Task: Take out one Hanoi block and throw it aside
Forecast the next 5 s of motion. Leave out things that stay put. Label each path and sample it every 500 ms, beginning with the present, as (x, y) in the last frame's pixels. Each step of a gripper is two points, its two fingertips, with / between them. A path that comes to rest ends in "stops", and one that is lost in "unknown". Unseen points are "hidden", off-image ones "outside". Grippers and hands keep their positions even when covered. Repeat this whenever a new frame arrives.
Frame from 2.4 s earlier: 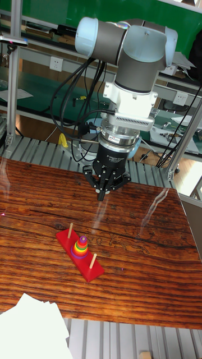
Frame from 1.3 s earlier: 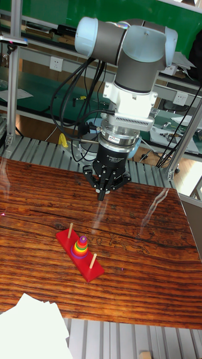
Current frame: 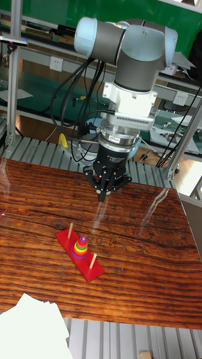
black two-finger gripper: (100, 201)/(103, 202) (98, 202)/(101, 202) (97, 203)/(100, 203) (95, 203)/(98, 204) (92, 202)/(94, 202) (89, 202)/(92, 203) (90, 206)/(92, 207) (87, 215)/(90, 216) (85, 224)/(88, 224) (85, 232)/(89, 232) (85, 236)/(91, 236)

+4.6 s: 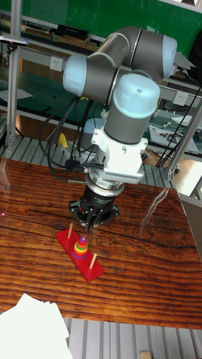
black two-finger gripper: (85, 233)/(90, 234) (85, 236)/(91, 237) (84, 239)/(93, 240) (82, 240)/(91, 240) (80, 240)/(90, 240) stops

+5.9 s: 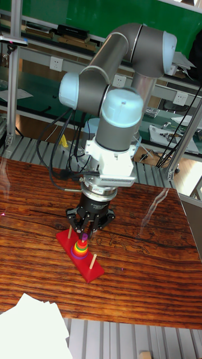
small purple Hanoi ring: (85, 237) (93, 238) (102, 240) (110, 242) (110, 242) (109, 241) (108, 241) (111, 241) (113, 241) (112, 242) (111, 243)
black two-finger gripper: (81, 239)/(89, 238) (89, 240)/(98, 240) (98, 242)/(106, 242) (106, 243)/(115, 244) (105, 243)/(114, 244) (105, 242)/(113, 244) (104, 242)/(112, 244) (103, 242)/(114, 243) (102, 241)/(115, 242) stops

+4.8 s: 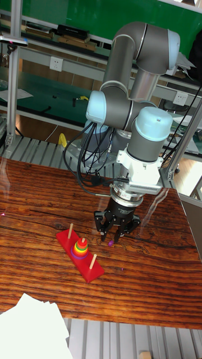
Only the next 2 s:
black two-finger gripper: (103, 241)/(116, 243) (104, 241)/(116, 242) (105, 241)/(115, 242) (108, 240)/(115, 241) (112, 238)/(115, 239)

